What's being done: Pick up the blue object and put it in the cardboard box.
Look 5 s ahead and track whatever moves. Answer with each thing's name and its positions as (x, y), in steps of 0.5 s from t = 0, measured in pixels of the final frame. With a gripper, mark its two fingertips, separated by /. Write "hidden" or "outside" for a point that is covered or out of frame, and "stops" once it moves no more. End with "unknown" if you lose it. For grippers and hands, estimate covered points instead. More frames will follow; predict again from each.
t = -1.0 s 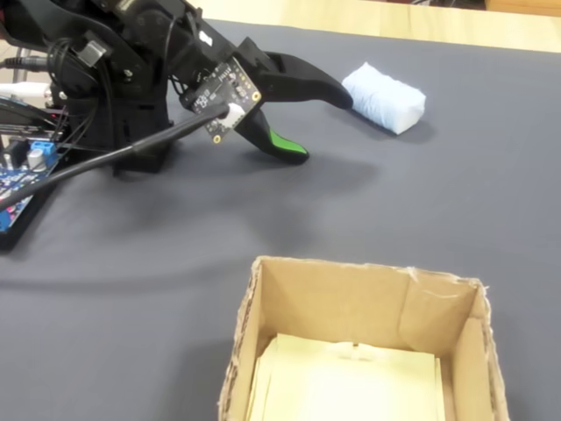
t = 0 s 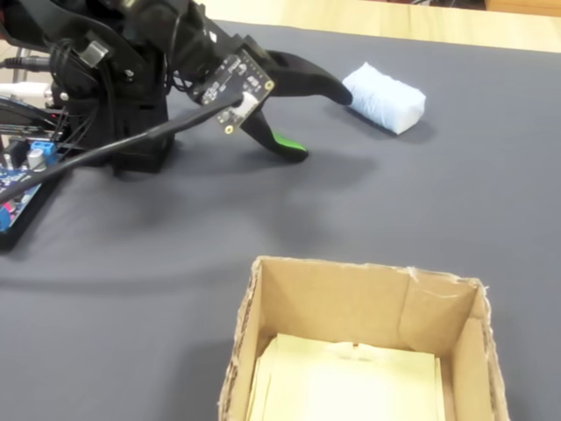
light blue yarn-wrapped block: (384, 98) (384, 98) (385, 98) (385, 98) (379, 100) (373, 101) (351, 140) (357, 161) (385, 217) (400, 330) (424, 353)
gripper: (337, 106)/(306, 140) (327, 103)/(293, 131) (364, 65)/(331, 95) (379, 65)/(349, 91) (372, 76)/(357, 91) (374, 71)/(357, 91) (372, 101)/(352, 120) (387, 123)/(373, 135) (421, 214)/(410, 220) (403, 251)/(385, 252) (459, 109)/(416, 145)

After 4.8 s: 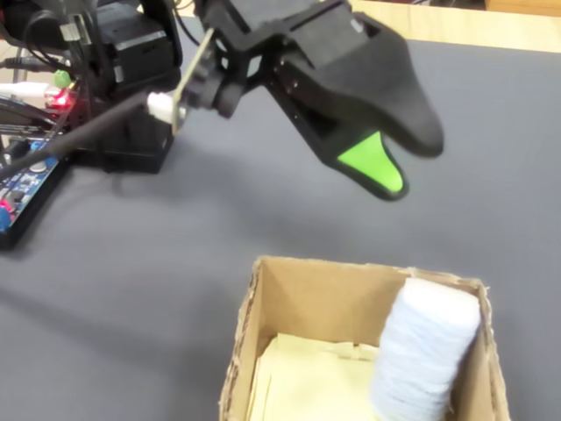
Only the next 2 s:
gripper: (439, 170)/(407, 192) (443, 67)/(401, 110) (373, 122)/(336, 151) (337, 144)/(302, 168) (336, 143)/(301, 167)

